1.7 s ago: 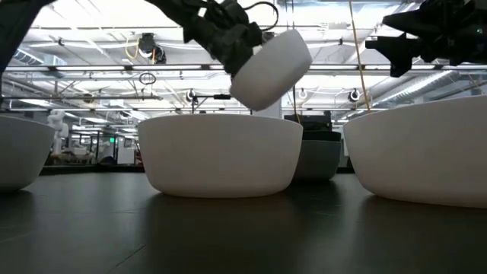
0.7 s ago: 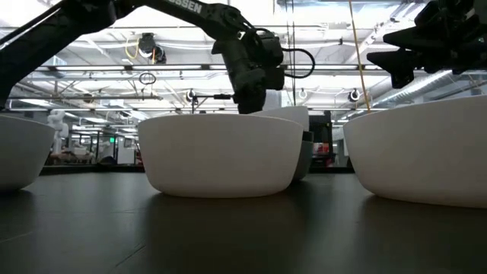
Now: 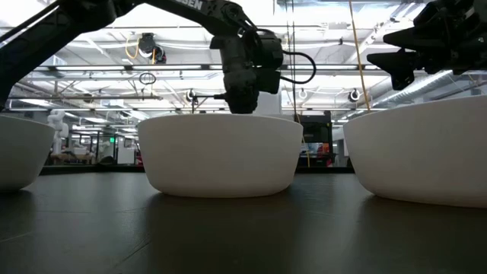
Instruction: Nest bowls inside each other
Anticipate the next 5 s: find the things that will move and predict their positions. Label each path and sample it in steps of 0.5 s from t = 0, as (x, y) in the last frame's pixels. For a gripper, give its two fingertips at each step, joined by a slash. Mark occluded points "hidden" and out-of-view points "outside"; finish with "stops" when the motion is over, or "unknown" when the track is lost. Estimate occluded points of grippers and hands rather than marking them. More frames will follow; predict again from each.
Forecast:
left gripper: (244, 142)/(248, 142) (244, 144)/(248, 143) (245, 143)/(253, 142) (249, 137)/(257, 135) (254, 100)/(259, 99) (252, 30)/(259, 30) outside outside outside outside (121, 23)/(118, 26)

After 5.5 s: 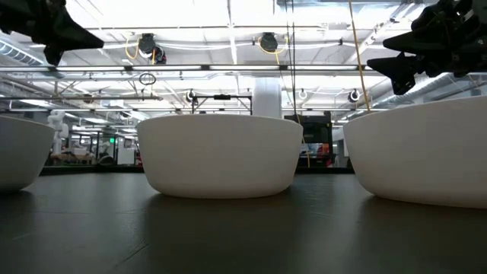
white bowl: (441, 152) (441, 152) (441, 152) (441, 152) (441, 152) (441, 152) (441, 152) (441, 152) (441, 152) (441, 152) (448, 136)
left gripper: (104, 43)/(102, 46) (112, 61)/(109, 64) (119, 79)/(116, 83) (119, 80)/(116, 84) (119, 78)/(116, 82) (119, 76)/(116, 80) (119, 73)/(116, 77) (118, 67)/(115, 71) (117, 65)/(115, 69) stops
right gripper: (383, 43)/(367, 62) (390, 24)/(370, 46) (398, 6)/(373, 29) (388, 0)/(361, 0) (409, 0)/(379, 0) (434, 24)/(404, 26) (459, 65)/(430, 68) (473, 105)/(443, 105) (476, 141)/(450, 136) (465, 146)/(450, 141) (461, 136)/(455, 134)

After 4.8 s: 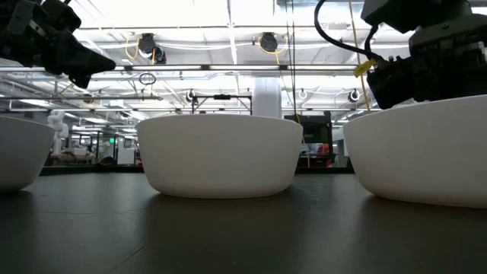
white bowl: (441, 152) (459, 111) (454, 99) (405, 23) (414, 22) (423, 32) (425, 49) (405, 49) (377, 37) (350, 24) (304, 23)
right gripper: (458, 145)/(451, 142) (466, 123)/(461, 123) (463, 111)/(457, 111) (421, 36)/(416, 37) (424, 34)/(420, 36) (426, 43)/(421, 46) (418, 61)/(414, 64) (395, 64)/(391, 66) (368, 53)/(365, 55) (342, 40)/(339, 43) (303, 41)/(301, 43)

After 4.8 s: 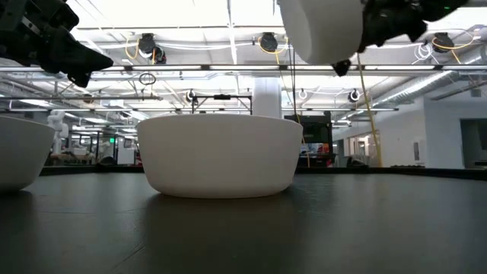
white bowl: (320, 18) (280, 29) (267, 42) (259, 64) (247, 64) (245, 83) (246, 97) (254, 119) (254, 130) (252, 130) (250, 124)
right gripper: (319, 36)/(316, 38) (280, 49)/(278, 51) (269, 62)/(266, 65) (263, 81)/(260, 83) (254, 81)/(251, 82) (254, 95)/(251, 96) (255, 107)/(252, 108) (260, 126)/(257, 126) (262, 135)/(259, 136) (260, 135)/(257, 136) (257, 129)/(254, 129)

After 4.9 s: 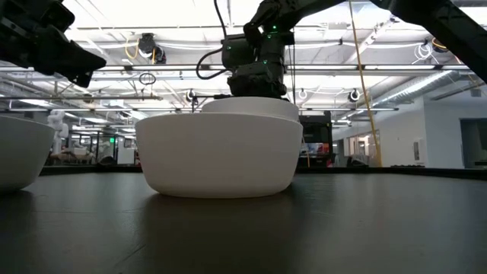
right gripper: (257, 129)/(254, 130) (258, 126)/(254, 127) (255, 125)/(255, 125) (245, 123)/(257, 123) (242, 97)/(253, 98) (238, 71)/(243, 72) (245, 65)/(249, 69) (284, 55)/(287, 58) (327, 53)/(329, 56) (356, 58)/(358, 61) (366, 58)/(367, 62)

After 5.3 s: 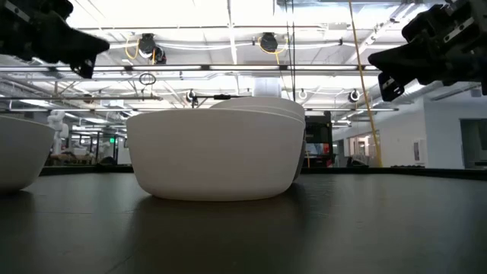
white bowl: (4, 153) (4, 153) (4, 153) (4, 153) (4, 153) (4, 153) (4, 153) (4, 153) (8, 151) (30, 130) (67, 32)
left gripper: (110, 44)/(107, 48) (91, 0)/(105, 15) (75, 21)/(76, 12) (28, 86)/(37, 79) (0, 132)/(8, 126) (0, 144)/(3, 136) (0, 153)/(1, 144) (0, 156)/(2, 149) (0, 155)/(2, 153) (17, 133)/(21, 132) (49, 46)/(53, 44)

